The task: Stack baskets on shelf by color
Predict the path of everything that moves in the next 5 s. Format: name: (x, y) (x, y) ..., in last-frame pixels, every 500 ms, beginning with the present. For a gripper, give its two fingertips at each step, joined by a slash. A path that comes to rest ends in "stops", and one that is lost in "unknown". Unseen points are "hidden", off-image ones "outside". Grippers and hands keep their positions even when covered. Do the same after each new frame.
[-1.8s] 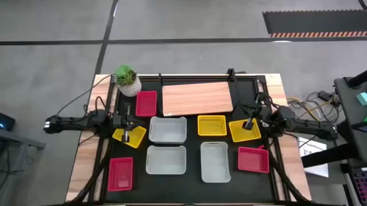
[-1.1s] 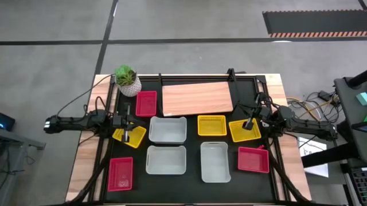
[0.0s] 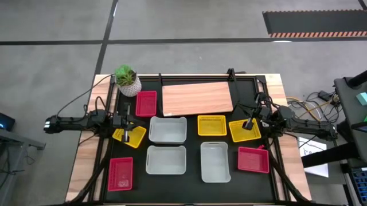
left gripper: (145, 123)/(145, 124) (145, 123)/(145, 124) (143, 124)/(143, 126) (131, 126)/(131, 127) (115, 124)/(115, 125) (116, 124)/(115, 126) (118, 125)/(117, 126) stops
right gripper: (238, 105)/(239, 104) (238, 105)/(239, 104) (238, 104)/(239, 103) (240, 103)/(241, 102) (244, 102)/(244, 101) (237, 104)/(238, 102) (216, 110)/(218, 108) (196, 117)/(199, 114) (186, 125)/(192, 120) (183, 131)/(191, 129) (184, 133)/(189, 133)

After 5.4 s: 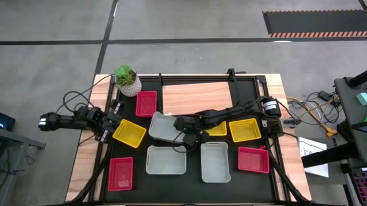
gray plastic basket: (169, 128) (172, 120) (185, 101) (190, 94) (183, 93) (182, 92) (182, 94) (180, 95) (178, 97) (174, 100) (174, 100)
right gripper: (185, 133)/(186, 133) (186, 129)/(188, 129) (190, 117)/(192, 116) (189, 109)/(191, 109) (184, 105)/(188, 105) (186, 97)/(194, 96) (188, 89)/(195, 89) (188, 89)/(193, 90) (186, 89)/(190, 90) (180, 90)/(184, 92) (173, 87)/(179, 91)

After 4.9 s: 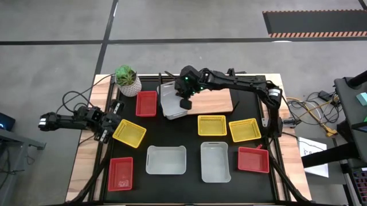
right gripper: (175, 89)/(181, 92) (169, 83)/(173, 85) (173, 80)/(175, 81) (179, 79)/(182, 80) (179, 80)/(184, 84) (183, 89)/(189, 93) (189, 113)/(195, 112) (194, 128)/(198, 122) (199, 131)/(200, 122) (198, 130)/(201, 123) (197, 129)/(201, 127)

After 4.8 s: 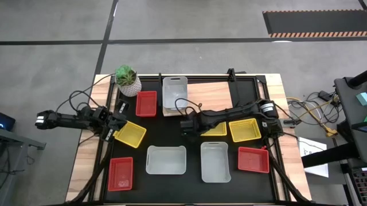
yellow plastic basket: (212, 125) (212, 125) (207, 124) (205, 119) (205, 106) (202, 97) (201, 95) stops
left gripper: (125, 124)/(124, 126) (125, 124)/(124, 126) (124, 124)/(124, 126) (125, 124)/(124, 126) (125, 124)/(124, 126) (125, 124)/(124, 126) (125, 124)/(125, 126) (125, 124)/(125, 126) (126, 124)/(125, 125) (135, 118)/(134, 120) (154, 123)/(154, 125)
right gripper: (196, 130)/(201, 126) (197, 128)/(200, 128) (197, 130)/(198, 129) (204, 129)/(206, 129) (205, 117)/(207, 116) (203, 108)/(205, 108) (202, 107)/(205, 107) (201, 107)/(206, 108) (200, 107)/(206, 109) (205, 113)/(208, 110) (207, 116)/(209, 111)

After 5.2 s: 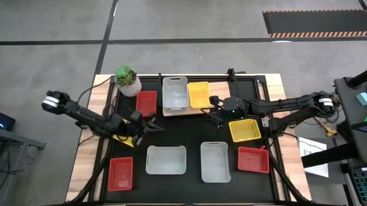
left gripper: (165, 129)/(165, 130) (163, 142)/(161, 145) (150, 148)/(146, 151) (148, 150)/(141, 154) (152, 146)/(147, 150) (157, 137)/(154, 142) (159, 125)/(159, 128) (158, 115)/(158, 117) (157, 112)/(157, 114) (158, 113)/(158, 115) (158, 115)/(158, 116)
right gripper: (206, 117)/(208, 111) (207, 117)/(208, 111) (207, 117)/(209, 112) (208, 117)/(209, 112) (210, 119)/(211, 113) (219, 126)/(219, 120) (231, 144)/(230, 137) (236, 158)/(235, 153) (237, 162)/(241, 158) stops

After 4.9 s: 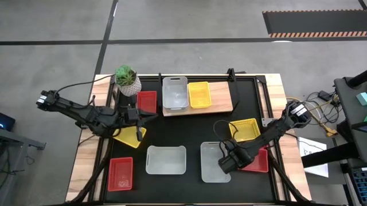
red plastic basket: (253, 159) (252, 158) (242, 148) (227, 132) (211, 116) (212, 100) (213, 83) (216, 81) (221, 86) (222, 89) (221, 91)
left gripper: (158, 114)/(158, 116) (158, 115)/(158, 117) (162, 120)/(161, 122) (167, 129)/(167, 131) (173, 138)/(172, 140) (163, 128)/(162, 130) (153, 119)/(153, 120) (149, 116)/(149, 117) stops
right gripper: (237, 159)/(239, 158) (236, 159)/(238, 158) (232, 152)/(233, 151) (224, 141)/(225, 140) (216, 130)/(217, 130) (215, 113)/(217, 113) (215, 96)/(217, 96) (217, 94)/(219, 94) (222, 99)/(223, 98) (221, 101)/(224, 100) (220, 103)/(224, 102)

